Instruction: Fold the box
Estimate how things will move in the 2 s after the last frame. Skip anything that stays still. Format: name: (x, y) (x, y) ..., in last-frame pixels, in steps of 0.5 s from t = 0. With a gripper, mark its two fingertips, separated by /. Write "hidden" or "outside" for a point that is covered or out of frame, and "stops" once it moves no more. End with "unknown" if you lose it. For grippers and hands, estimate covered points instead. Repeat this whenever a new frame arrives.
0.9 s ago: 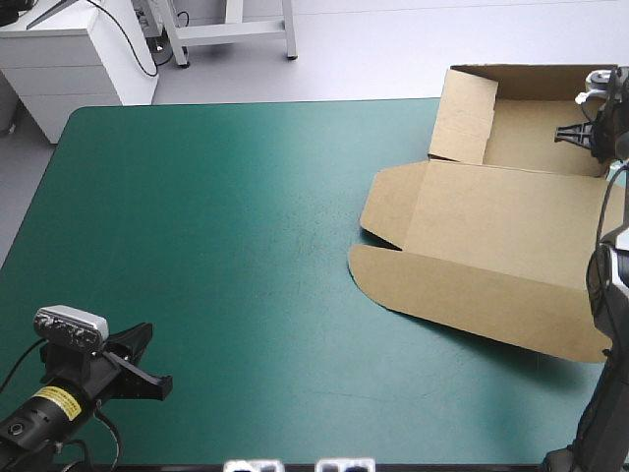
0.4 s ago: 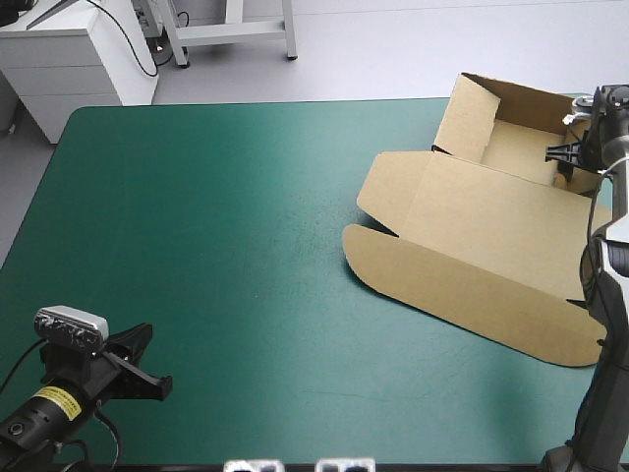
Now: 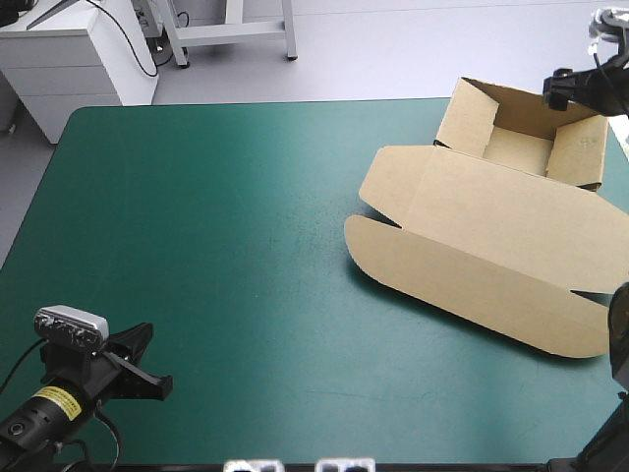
left gripper: (149, 324)/(170, 383) (150, 325)/(170, 384) (154, 334)/(176, 390) (150, 338)/(170, 399) (145, 343)/(164, 409)
right gripper: (550, 106)/(560, 75) (456, 180)/(490, 155) (482, 304)/(503, 269) (490, 344)/(517, 298) (499, 384)/(531, 328)

